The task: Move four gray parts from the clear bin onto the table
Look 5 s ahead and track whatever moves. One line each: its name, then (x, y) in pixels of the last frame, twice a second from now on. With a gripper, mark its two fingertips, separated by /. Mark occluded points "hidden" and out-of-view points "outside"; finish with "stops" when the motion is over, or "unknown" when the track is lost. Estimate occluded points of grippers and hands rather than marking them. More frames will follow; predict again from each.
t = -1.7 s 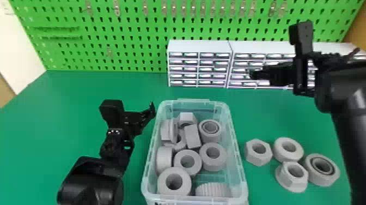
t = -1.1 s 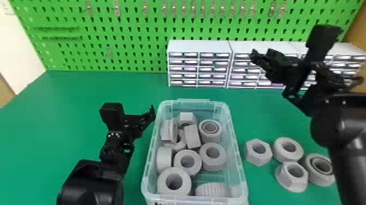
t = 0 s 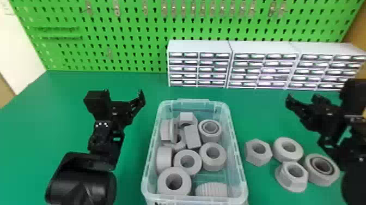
robot's left gripper: (112, 90)/(142, 91) (115, 85)/(146, 87) (112, 89)/(142, 89) (113, 84)/(144, 84) (114, 82)/(145, 82) (115, 84)/(146, 85) (115, 85)/(145, 86) (114, 84)/(145, 85) (112, 85)/(143, 86) (112, 86)/(143, 86) (116, 88)/(146, 89)
robot's right gripper: (291, 94)/(314, 94) (282, 105)/(315, 104) (280, 98)/(314, 96) (292, 94)/(328, 93) (297, 85)/(335, 83) (294, 84)/(331, 82) (289, 86)/(325, 83) (290, 86)/(327, 84) (282, 87)/(318, 84) (277, 85)/(311, 82) (275, 87)/(309, 84)

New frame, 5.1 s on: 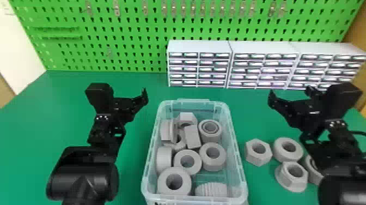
robot's right gripper: (273, 88)/(307, 86) (268, 90)/(300, 87) (269, 90)/(301, 87) (269, 91)/(302, 88) (270, 91)/(303, 88) (266, 89)/(299, 87) (288, 87)/(324, 86) (290, 88)/(326, 87) (295, 87)/(333, 86) (299, 87)/(337, 86) (296, 87)/(334, 86)

